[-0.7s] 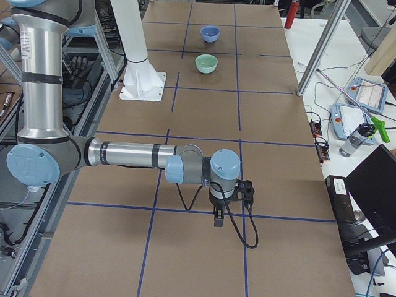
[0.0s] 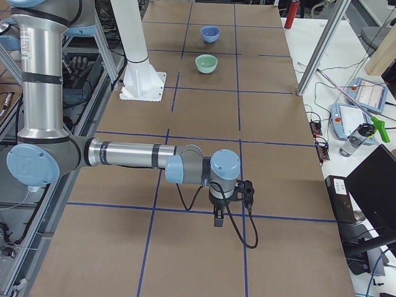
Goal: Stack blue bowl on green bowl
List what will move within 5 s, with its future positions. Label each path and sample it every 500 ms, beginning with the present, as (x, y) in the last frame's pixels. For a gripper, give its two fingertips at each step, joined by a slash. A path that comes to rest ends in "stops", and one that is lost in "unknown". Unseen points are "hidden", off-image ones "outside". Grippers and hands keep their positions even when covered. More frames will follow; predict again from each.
blue bowl: (210, 34) (210, 34) (210, 34) (210, 34) (210, 33) (210, 31) (211, 30) (210, 37) (210, 49) (209, 57) (208, 60)
left gripper: outside outside (217, 23)/(217, 21) (213, 27)/(213, 25) (211, 27)/(211, 26) (211, 26)/(211, 24) (210, 24)/(210, 23) (209, 32)/(209, 30) (208, 43)/(208, 42) (207, 51)/(207, 49) (206, 53)/(206, 51)

